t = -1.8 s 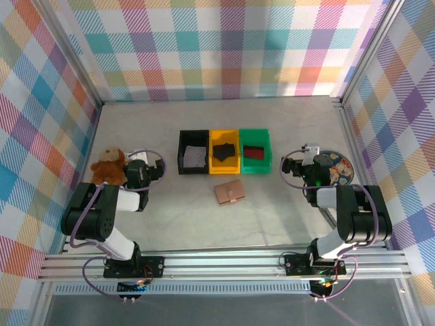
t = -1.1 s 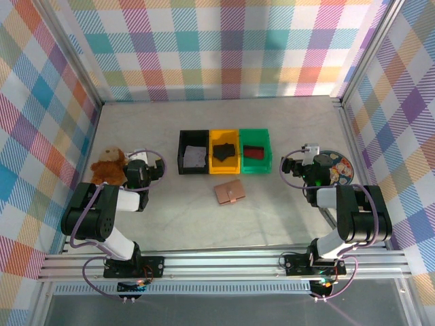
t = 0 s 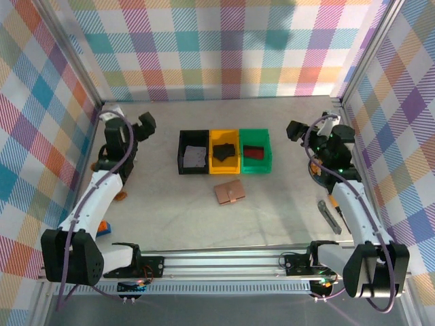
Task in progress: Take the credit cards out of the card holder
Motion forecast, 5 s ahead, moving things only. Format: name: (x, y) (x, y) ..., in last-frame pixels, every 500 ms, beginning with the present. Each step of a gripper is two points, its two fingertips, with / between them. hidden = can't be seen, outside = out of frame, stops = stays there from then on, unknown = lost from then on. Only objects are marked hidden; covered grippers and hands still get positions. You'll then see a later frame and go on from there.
robot's left gripper: (122, 127)/(145, 118) (150, 157)/(172, 148) (159, 187)/(183, 181) (165, 197)/(189, 193) (171, 200)/(194, 198) (173, 201)/(196, 199) (175, 203)/(198, 202) (182, 200)/(206, 201) (184, 198)/(207, 199) (184, 200)/(208, 201) (187, 198)/(210, 198)
robot's right gripper: (297, 120)/(319, 126) (266, 145)/(288, 150) (240, 180)/(265, 177) (229, 191)/(254, 185) (228, 193)/(245, 188) (225, 192)/(237, 189) (229, 190)/(241, 187) (229, 190)/(239, 188) (230, 188)/(238, 186) (230, 188)/(236, 187) (231, 190)/(233, 189)

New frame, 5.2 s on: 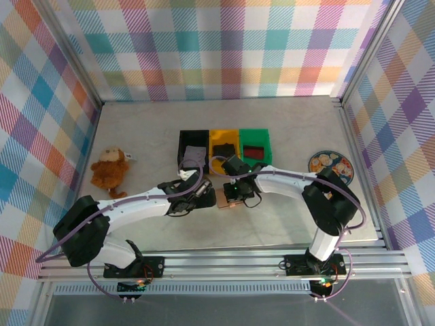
robot's left gripper: (187, 197)/(211, 196) (189, 201)/(213, 200) (194, 202)/(217, 200) stops
robot's right gripper: (232, 193)/(233, 193) (232, 200)/(233, 200) (231, 200)/(232, 200) (231, 201)/(231, 201) (231, 202)/(233, 201) (232, 211)/(236, 209) (228, 203)/(233, 201) (228, 199)/(234, 198) (227, 200)/(232, 198) (229, 201)/(235, 199) (224, 203)/(229, 202)

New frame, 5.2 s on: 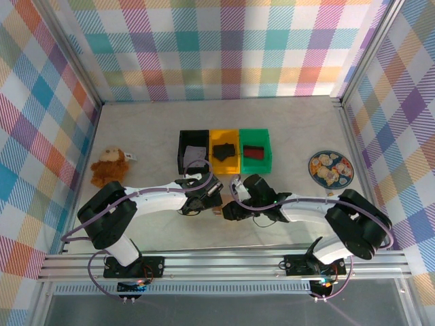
pink leather card holder: (227, 204) (228, 203) (229, 201) (229, 201) (229, 201) (230, 201) (230, 201) (230, 201) (229, 201) (225, 200) (215, 202)
robot's left gripper: (194, 204)/(217, 199) (194, 204)/(217, 199) (194, 206)/(217, 200) (192, 207)/(214, 202) (211, 199)/(229, 193) (213, 203)/(227, 197) (217, 204)/(226, 200) (219, 204)/(224, 202) (219, 203)/(221, 203) (218, 201)/(218, 201) (205, 197)/(205, 197)
robot's right gripper: (223, 209)/(227, 208) (226, 217)/(230, 216) (229, 214)/(233, 214) (233, 210)/(237, 210) (234, 211)/(237, 210) (235, 211)/(238, 211) (235, 211)/(238, 211) (235, 212)/(238, 211) (235, 212)/(238, 211) (235, 212)/(238, 212) (235, 208)/(242, 207)

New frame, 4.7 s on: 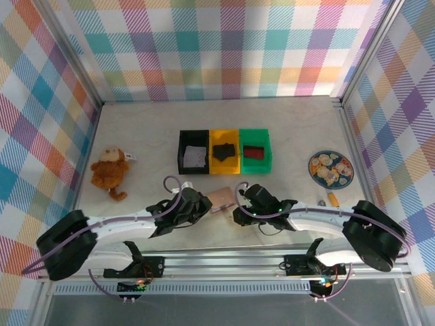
pink leather card holder: (220, 200) (211, 203) (208, 206) (207, 207) (206, 208) (205, 210) (212, 212) (217, 212) (217, 212) (213, 213) (210, 213)
robot's left gripper: (212, 201)/(212, 201) (202, 202)/(202, 202) (200, 206)/(200, 206) (201, 208)/(201, 208) (199, 208)/(199, 208) (199, 211)/(199, 211) (196, 212)/(198, 209) (175, 211)/(182, 201) (168, 216)/(179, 208) (167, 216)/(180, 209) (169, 214)/(185, 210)
robot's right gripper: (236, 211)/(239, 210) (235, 203)/(241, 202) (230, 204)/(236, 206) (214, 199)/(221, 204) (212, 199)/(218, 204) (213, 199)/(215, 201) (213, 197)/(214, 197) (219, 194)/(219, 194) (212, 200)/(216, 200) (194, 203)/(205, 201) (185, 208)/(197, 206)

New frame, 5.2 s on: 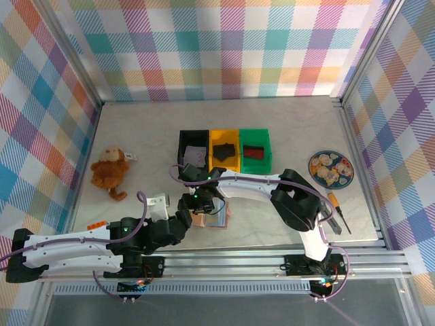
robot's left gripper: (171, 214)/(188, 212) (169, 216)/(183, 214) (170, 217)/(186, 217) (175, 213)/(193, 214) (188, 208)/(208, 211) (190, 207)/(209, 210) (182, 211)/(201, 212) (176, 217)/(194, 218) (175, 220)/(193, 220) (175, 220)/(193, 220) (170, 219)/(188, 218)
robot's right gripper: (183, 210)/(196, 208) (182, 212)/(198, 210) (182, 206)/(199, 204) (196, 197)/(212, 196) (219, 208)/(230, 208) (221, 208)/(230, 209) (219, 207)/(227, 209) (219, 209)/(226, 210) (210, 206)/(217, 207) (193, 205)/(200, 205) (196, 202)/(203, 202)

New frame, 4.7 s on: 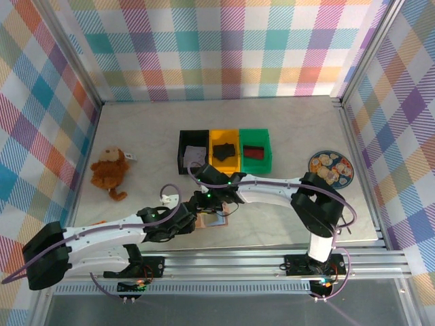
robot's right gripper: (191, 206)/(198, 207) (203, 199)/(211, 199) (214, 207)/(222, 207) (199, 204)/(206, 203) (189, 209)/(196, 209) (193, 208)/(200, 208) (189, 202)/(197, 202) (206, 203)/(214, 204) (217, 209)/(225, 209) (221, 207)/(229, 208) (221, 207)/(229, 208)

